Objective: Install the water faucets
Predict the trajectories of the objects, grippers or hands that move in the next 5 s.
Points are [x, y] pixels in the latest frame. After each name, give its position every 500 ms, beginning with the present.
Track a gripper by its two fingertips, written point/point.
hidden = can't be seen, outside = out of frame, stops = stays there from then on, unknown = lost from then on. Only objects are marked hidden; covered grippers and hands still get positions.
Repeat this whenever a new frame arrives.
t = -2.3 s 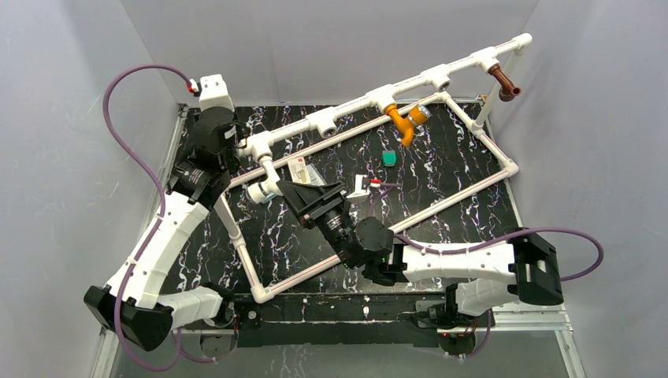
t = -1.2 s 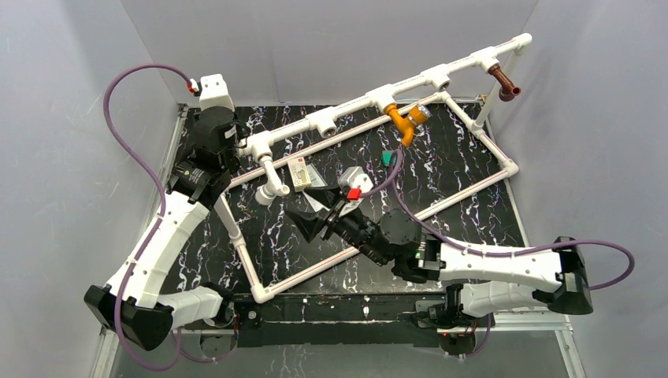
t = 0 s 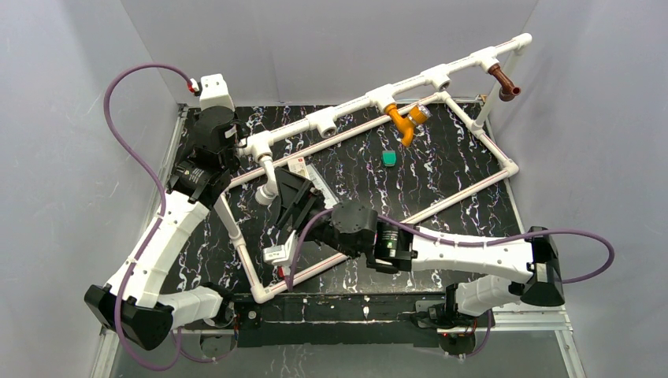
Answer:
white plastic faucet: [269, 184] [268, 183] [267, 181] [266, 180] [267, 177] [277, 174] stops
robot's right gripper: [284, 184]/[275, 172] [280, 188]/[265, 181] [273, 185]/[264, 182] [268, 183]/[266, 178] [267, 184]/[274, 176] [273, 179]/[280, 178] [277, 179]/[278, 183] [280, 189]/[282, 196] [287, 203]/[294, 203] [299, 214]/[318, 193] [308, 209]/[323, 183]

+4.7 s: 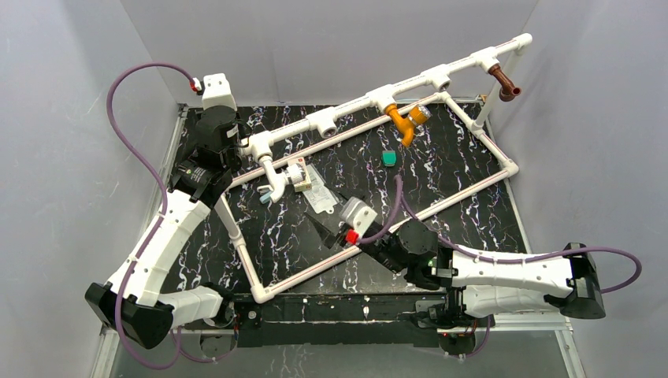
robot's right gripper: [305, 212]/[324, 185] [299, 206]/[306, 185] [280, 196]/[283, 180] [273, 191]/[273, 179] [273, 181]/[273, 177] [271, 181]/[276, 174] [269, 183]/[279, 177] [272, 183]/[277, 186] [272, 185]/[275, 189] [285, 174]/[290, 181] [285, 185]/[302, 179]

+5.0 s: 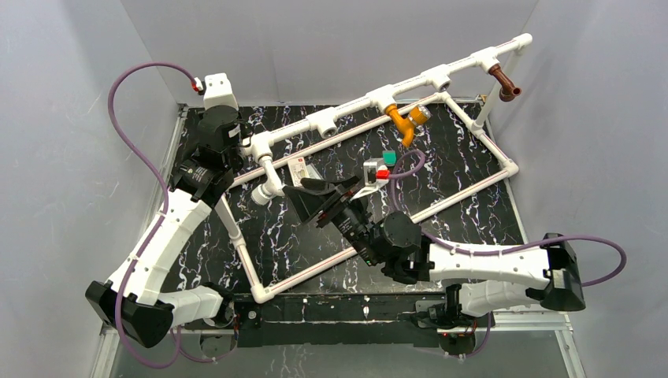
white plastic faucet: [269, 183] [269, 183] [269, 183] [269, 183] [267, 183] [266, 182] [265, 182] [266, 177] [274, 172] [279, 172] [280, 175]
robot's right gripper: [286, 186]/[303, 179] [295, 205]/[312, 177] [297, 198]/[292, 181] [289, 182]/[282, 168] [281, 187]/[270, 176] [273, 181]/[266, 176] [274, 179]/[271, 174] [266, 182]/[274, 174] [265, 180]/[274, 177] [267, 179]/[270, 182] [266, 182]/[269, 186]

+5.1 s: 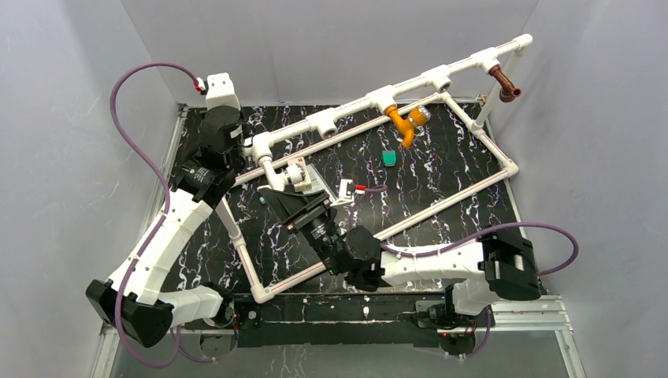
robot's right gripper: [264, 188]/[268, 192] [273, 197]/[282, 199] [277, 216]/[299, 198] [295, 210]/[314, 178] [277, 201]/[278, 180] [275, 188]/[274, 174] [274, 183]/[274, 181] [271, 183]/[275, 177] [268, 187]/[280, 178] [264, 192]/[264, 192] [266, 216]/[283, 191]

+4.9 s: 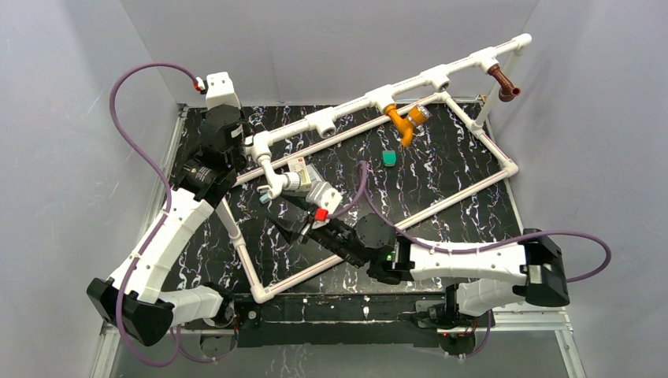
robot's left gripper: [240, 120]/[240, 120] [241, 121]/[241, 121] [241, 121]/[241, 120] [241, 121]/[241, 120] [241, 120]/[241, 120] [241, 120]/[241, 120] [241, 120]/[242, 120] [242, 120]/[242, 120] [241, 125]/[241, 125] [254, 113]/[255, 113] [256, 96]/[258, 97]
robot's right gripper: [265, 212]/[280, 192] [280, 219]/[296, 182] [268, 204]/[283, 172] [260, 183]/[275, 161] [266, 175]/[272, 167] [262, 176]/[275, 164] [259, 181]/[284, 162] [274, 195]/[303, 163] [347, 175]/[384, 149] [361, 204]/[393, 185] [392, 189]/[422, 181]

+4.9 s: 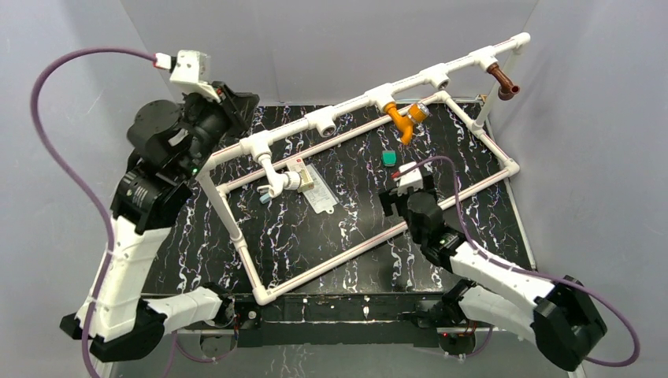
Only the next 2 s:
robot's left gripper: [257, 95]/[259, 95] [247, 120]/[255, 122] [222, 136]/[249, 146] [210, 145]/[241, 157] [209, 147]/[239, 156]
robot's right gripper: [387, 191]/[417, 181] [425, 177]/[454, 179] [427, 187]/[455, 190] stops

